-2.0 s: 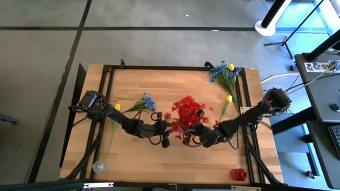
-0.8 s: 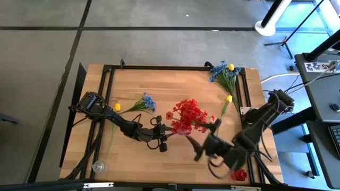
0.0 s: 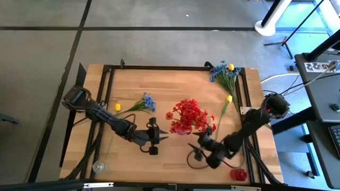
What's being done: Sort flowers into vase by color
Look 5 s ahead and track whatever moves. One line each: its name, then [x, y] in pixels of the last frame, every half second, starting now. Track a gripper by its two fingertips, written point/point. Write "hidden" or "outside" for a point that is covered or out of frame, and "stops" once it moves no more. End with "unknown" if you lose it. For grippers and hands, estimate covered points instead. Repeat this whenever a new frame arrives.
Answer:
pink glass vase: [182, 129] [183, 125] [176, 118] stops
red flower bunch: [189, 116] [186, 112] [181, 106] stops
yellow tulip: [223, 114] [223, 114] [223, 114] [223, 114] [223, 114] [223, 116] [223, 122] [224, 118] [244, 136] [250, 150] [252, 160]
robot's left gripper: [168, 134]/[169, 137] [164, 141]/[163, 144] [162, 144]/[162, 147] [159, 149]/[159, 152] [158, 154]/[158, 157] [156, 160]/[155, 163] [156, 159]/[155, 162] [158, 155]/[158, 159] [161, 151]/[161, 155] stops
robot's right gripper: [188, 143]/[193, 134] [181, 129]/[187, 122] [175, 122]/[181, 115] [184, 131]/[190, 124] [219, 109]/[227, 106] [224, 108]/[229, 108] [221, 114]/[222, 114] [219, 112]/[219, 112] [237, 137]/[237, 137] [253, 157]/[253, 157] [252, 163]/[252, 163]

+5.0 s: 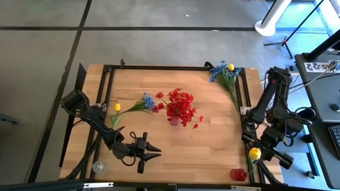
yellow tulip: [252, 160] [248, 168] [250, 175] [251, 179] [245, 184] stops
yellow tulip: [114, 126] [114, 126] [114, 126] [114, 126] [114, 126] [114, 126] [114, 126] [114, 126] [122, 128] [159, 139] [185, 151]
blue flower bunch: [142, 105] [142, 105] [142, 105] [142, 105] [142, 105] [142, 105] [142, 105] [142, 105] [144, 106] [154, 112] [162, 120]
robot's left gripper: [162, 151]/[161, 155] [161, 151]/[161, 155] [162, 153]/[161, 156] [171, 139]/[171, 142] [166, 137]/[166, 140] [139, 120]/[142, 121] [117, 122]/[119, 123] [114, 122]/[117, 122] [123, 119]/[123, 119] [158, 136]/[158, 136] [185, 146]/[185, 146]
robot's right gripper: [252, 163]/[252, 163] [247, 170]/[247, 170] [253, 179]/[253, 179] [259, 177]/[252, 173] [264, 158]/[254, 153] [250, 144]/[243, 137] [241, 132]/[236, 124] [239, 133]/[235, 125] [239, 135]/[235, 126] [236, 130]/[234, 120] [235, 125]/[234, 116]

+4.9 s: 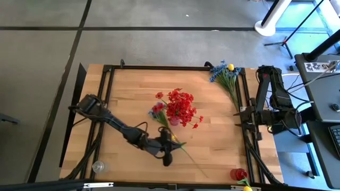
yellow tulip: [184, 151] [185, 153] [181, 158] [182, 158] [182, 158] [182, 158] [183, 157] [183, 156] [192, 155] [206, 150] [212, 142]
robot's left gripper: [181, 146]/[181, 146] [184, 150]/[184, 152] [178, 144]/[181, 145] [179, 152]/[181, 154] [182, 148]/[182, 153] [177, 153]/[181, 155] [175, 144]/[178, 144] [178, 145]/[181, 144] [187, 145]/[188, 145] [214, 141]/[214, 141] [216, 136]/[216, 136]
robot's right gripper: [235, 125]/[234, 116] [235, 125]/[234, 115] [235, 125]/[234, 115] [234, 123]/[234, 114] [234, 121]/[234, 112] [234, 119]/[234, 111] [234, 124]/[233, 115] [234, 127]/[233, 118] [237, 132]/[234, 123] [236, 133]/[234, 124] [220, 139]/[219, 130]

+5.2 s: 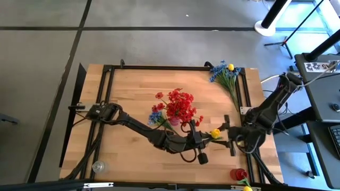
yellow tulip: [212, 140] [212, 141] [218, 136] [251, 140] [254, 154] [258, 157] [256, 163] [247, 164] stops
robot's left gripper: [216, 135]/[216, 136] [215, 136]/[215, 137] [204, 143]/[207, 151] [199, 158]/[201, 166] [199, 158]/[201, 166] [199, 155]/[200, 163] [191, 161]/[193, 169] [173, 158]/[176, 164] [169, 150]/[171, 153] [171, 148]/[171, 149] [173, 149]/[174, 150]
robot's right gripper: [212, 142]/[210, 133] [208, 139]/[207, 138] [214, 137]/[214, 137] [247, 146]/[246, 146] [254, 160]/[253, 160] [260, 162]/[259, 162] [256, 170]/[255, 170] [253, 171]/[243, 164] [247, 152]/[239, 143] [222, 104]/[224, 98] [223, 94]/[226, 91]

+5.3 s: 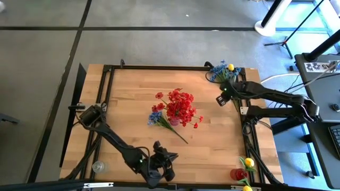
yellow tulip: [233, 84] [233, 84] [232, 84] [221, 91] [202, 100] [199, 102] [198, 103] [198, 103] [200, 102] [205, 100] [210, 98]
large blue flower bunch: [226, 80] [226, 80] [225, 81] [214, 86] [196, 96] [192, 98] [192, 98] [192, 98] [192, 98] stops
robot's left gripper: [178, 154]/[178, 155] [173, 151]/[173, 152] [170, 150]/[171, 151] [170, 150]/[171, 151] [171, 147]/[172, 149] [171, 148]/[172, 149] [172, 148]/[172, 149] [172, 148]/[172, 149] stops
robot's right gripper: [223, 95]/[227, 92] [226, 94]/[231, 93] [231, 91]/[236, 92] [219, 100]/[223, 99] [205, 108]/[209, 105] [205, 105]/[209, 102] [203, 108]/[207, 105] [199, 112]/[203, 109] [198, 113]/[202, 110] [202, 114]/[204, 112] [213, 106]/[213, 106]

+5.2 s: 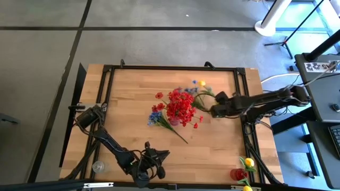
yellow tulip: [212, 98] [218, 106] [218, 105] [218, 105] [236, 125] [254, 146] [268, 156] [268, 168] [261, 171] [255, 174] [250, 176]
robot's left gripper: [169, 151]/[170, 152] [169, 150]/[170, 151] [170, 149]/[171, 150] [169, 151]/[170, 152] [171, 148]/[172, 149] [176, 150]/[176, 151] [186, 153]/[186, 155] [186, 158]/[186, 160] [181, 167]/[181, 168] [183, 164]/[183, 165] [182, 162]/[183, 163]
robot's right gripper: [220, 102]/[220, 102] [224, 115]/[227, 113] [214, 101]/[218, 99] [214, 98]/[215, 98] [210, 103]/[210, 102] [249, 147]/[249, 147] [274, 158]/[274, 158] [270, 171]/[270, 171] [266, 176]/[265, 175] [262, 178]/[257, 176] [266, 178]/[253, 171]

